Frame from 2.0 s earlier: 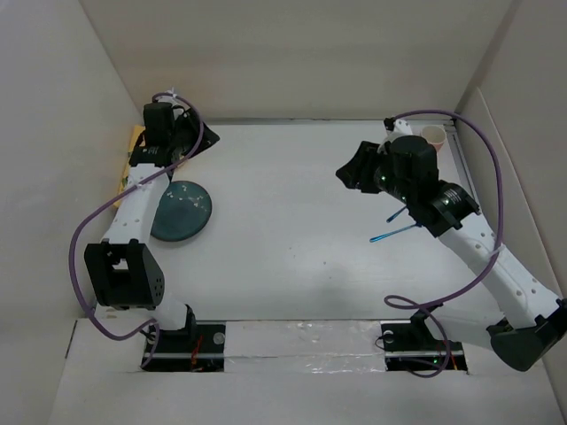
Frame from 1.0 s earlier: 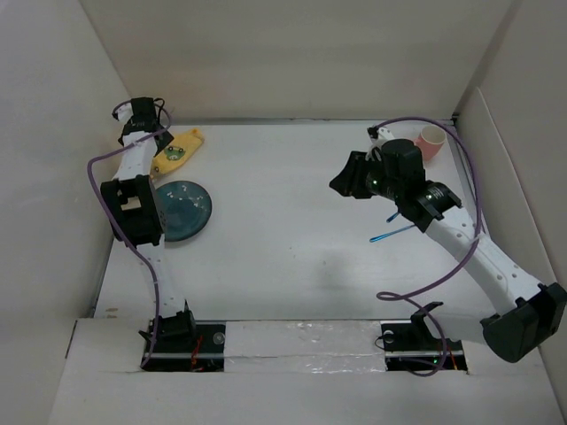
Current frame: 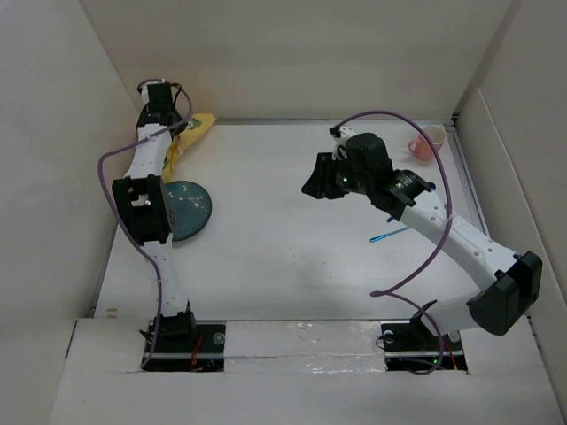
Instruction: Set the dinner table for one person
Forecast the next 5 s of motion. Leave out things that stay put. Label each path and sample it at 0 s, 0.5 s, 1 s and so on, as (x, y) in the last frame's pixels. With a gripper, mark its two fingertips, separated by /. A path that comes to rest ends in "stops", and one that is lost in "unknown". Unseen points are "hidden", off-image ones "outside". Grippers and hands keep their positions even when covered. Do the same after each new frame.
yellow car-print placemat: (180, 146) (215, 152) (251, 168) (287, 183) (288, 183) (288, 183) (289, 182) (292, 179) (290, 146) (296, 115) (295, 153)
robot's left gripper: (177, 129)/(179, 128) (231, 55)/(233, 54) (288, 167)/(307, 165) (198, 145)/(215, 135) (224, 156)/(236, 149) (218, 161)/(230, 154) (225, 159)/(233, 154) (234, 155)/(236, 154) (214, 95)/(216, 94) (219, 93)/(221, 92) (220, 154)/(222, 153)
robot's right gripper: (301, 189)/(310, 188) (311, 159)/(328, 159) (336, 188)/(347, 190) (303, 227)/(313, 227) (304, 219)/(315, 219) (294, 228)/(308, 227) (297, 231)/(315, 233) (312, 212)/(312, 212) (327, 126)/(327, 126) (359, 61)/(359, 61) (329, 168)/(350, 171)

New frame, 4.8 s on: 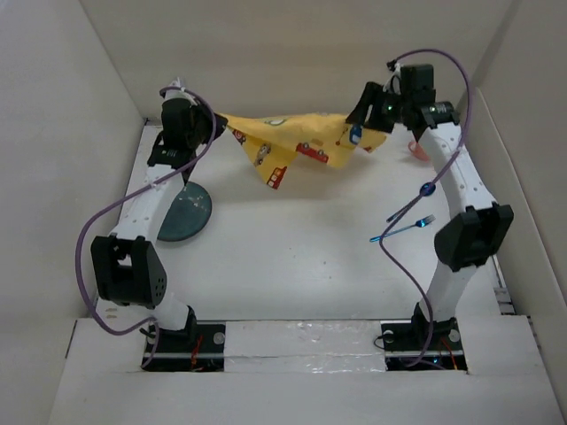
yellow car-print placemat: (299, 142) (288, 174) (279, 182) (278, 179) (288, 143) (295, 156) (294, 164) (293, 165) (293, 165) (296, 162) (303, 127)
robot's left gripper: (223, 120)/(225, 119) (214, 145)/(216, 144) (211, 135)/(214, 134) (214, 134)/(216, 133) (200, 100)/(202, 98) (237, 169)/(239, 168) (239, 180)/(242, 179) (241, 183)/(243, 182) (242, 183)/(244, 182) (240, 182)/(243, 181) (247, 75)/(249, 74)
robot's right gripper: (345, 120)/(361, 124) (337, 197)/(357, 204) (333, 190)/(347, 197) (327, 186)/(327, 186) (372, 110)/(372, 110) (366, 108)/(380, 119) (353, 172)/(366, 180) (358, 180)/(367, 184) (358, 185)/(366, 188) (362, 187)/(362, 187) (383, 65)/(383, 65)

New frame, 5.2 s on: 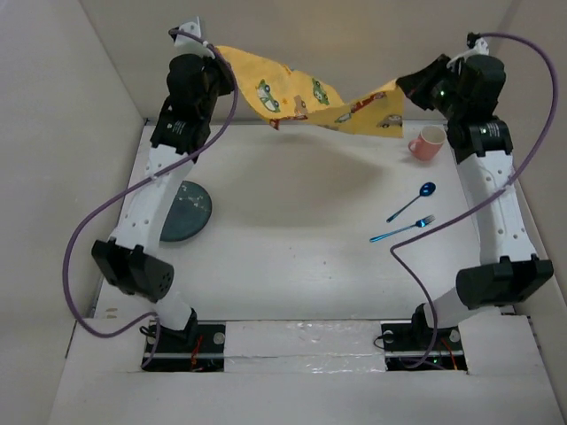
yellow car-print placemat: (307, 100) (293, 172) (293, 184) (303, 195) (303, 195) (303, 195) (300, 196) (294, 200) (288, 203) stops
robot's left gripper: (227, 66)/(230, 65) (225, 210)/(229, 210) (216, 214)/(234, 210) (216, 233)/(234, 223) (218, 246)/(237, 235) (215, 248)/(226, 243) (216, 240)/(218, 239) (205, 242)/(208, 241) (197, 242)/(199, 241) (194, 244)/(202, 239) (208, 163)/(210, 161)
robot's right gripper: (398, 79)/(398, 79) (371, 187)/(371, 187) (372, 209)/(372, 209) (386, 205)/(386, 205) (385, 210)/(385, 210) (383, 212)/(383, 212) (381, 215)/(381, 215) (379, 223)/(379, 223) (378, 241)/(378, 241) (374, 239)/(382, 243) (345, 192)/(345, 192)

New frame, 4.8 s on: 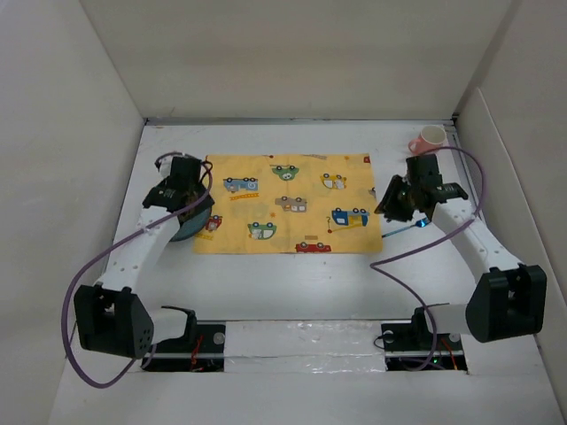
dark teal plate: (177, 211) (177, 211) (177, 211) (177, 211) (174, 212) (242, 155) (277, 190) (285, 198) (288, 202) stops
robot's left gripper: (194, 209)/(206, 203) (207, 121)/(210, 120) (205, 162)/(213, 159) (205, 181)/(215, 178) (196, 180)/(207, 175) (188, 142)/(203, 136) (217, 138)/(230, 133) (221, 142)/(234, 138) (227, 152)/(239, 148) (234, 160)/(236, 159) (236, 172)/(241, 171)
robot's right gripper: (375, 211)/(382, 215) (270, 193)/(270, 193) (202, 209)/(213, 211) (200, 217)/(206, 219) (198, 215)/(198, 215) (262, 170)/(262, 171) (304, 191)/(305, 191) (311, 200)/(311, 200) (312, 202)/(321, 208) (387, 149)/(387, 149) (439, 129)/(451, 143)

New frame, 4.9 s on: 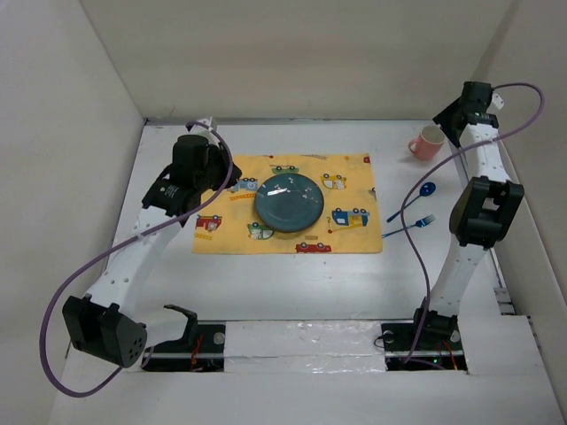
pink mug: (428, 143) (420, 142) (393, 138) (359, 140) (357, 155) (358, 152) (357, 156) stops
robot's left gripper: (236, 172)/(241, 171) (237, 173)/(242, 172) (239, 174)/(245, 173) (239, 173)/(245, 172) (238, 173)/(245, 172) (239, 173)/(245, 172) (235, 175)/(242, 173) (268, 165)/(273, 165) (363, 210)/(373, 219) (396, 214)/(409, 227) (405, 229)/(417, 243)
robot's right gripper: (440, 124)/(452, 138) (439, 149)/(439, 149) (402, 129)/(402, 129) (375, 145)/(375, 145) (372, 153)/(372, 153) (374, 148)/(374, 148) (371, 155)/(372, 156) (388, 119)/(389, 119) (452, 96)/(452, 96) (420, 38)/(420, 38) (408, 53)/(408, 53)

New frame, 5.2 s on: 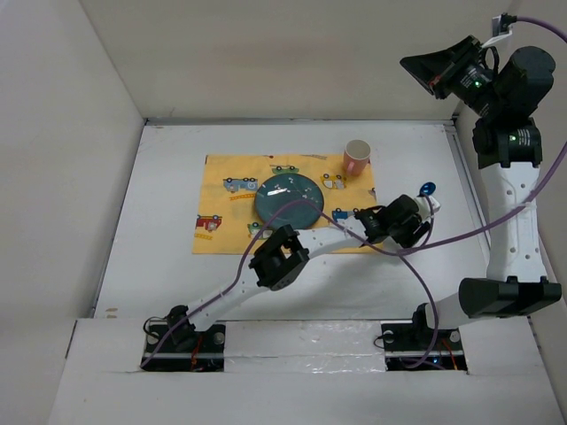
blue fork: hidden hidden (402, 224) (402, 224) (394, 226) (388, 166) (231, 177) (238, 199) (241, 207) stops
robot's left gripper: (405, 228)/(417, 241) (408, 219)/(420, 233) (401, 214)/(413, 227) (406, 221)/(411, 226) (402, 227)/(404, 229) (390, 150)/(393, 151) (230, 173)/(232, 173) (237, 193)/(240, 192) (240, 198)/(243, 198) (231, 194)/(247, 191) (224, 148)/(242, 146)
robot's right gripper: (402, 59)/(402, 59) (399, 62)/(399, 62) (395, 63)/(395, 63) (395, 61)/(395, 61) (406, 54)/(406, 54) (433, 29)/(433, 29) (372, 105)/(372, 105) (360, 145)/(360, 145) (356, 165)/(357, 165) (384, 171)/(384, 171) (417, 192)/(424, 197)

